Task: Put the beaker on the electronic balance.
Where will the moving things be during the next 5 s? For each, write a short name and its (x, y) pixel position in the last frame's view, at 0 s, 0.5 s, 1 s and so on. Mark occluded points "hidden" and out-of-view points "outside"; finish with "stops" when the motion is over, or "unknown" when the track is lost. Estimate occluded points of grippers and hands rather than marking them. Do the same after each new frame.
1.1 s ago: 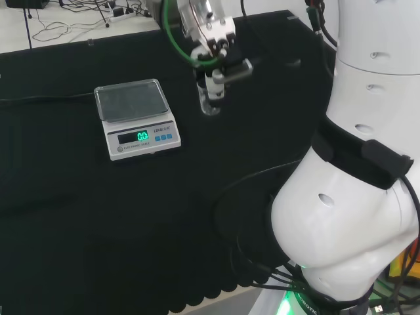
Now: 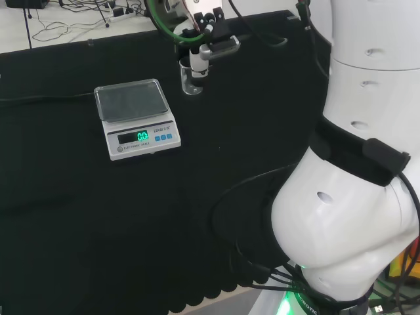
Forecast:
clear glass beaker: (192, 77) (179, 78) (164, 77) (154, 79) (155, 85) (150, 81) (147, 92) (145, 94) (144, 91) (143, 88) (135, 72)
robot's hand: (191, 77) (178, 78) (162, 78) (153, 79) (155, 88) (146, 79) (148, 95) (141, 92) (148, 107) (143, 96) (133, 78)

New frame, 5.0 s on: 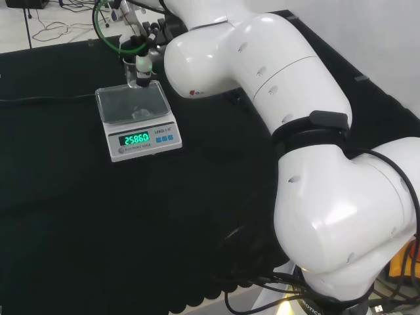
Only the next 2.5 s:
clear glass beaker: (135, 72) (133, 84) (127, 97) (128, 100) stops
robot's hand: (133, 78) (132, 90) (126, 101) (128, 108) (123, 112) (111, 85)

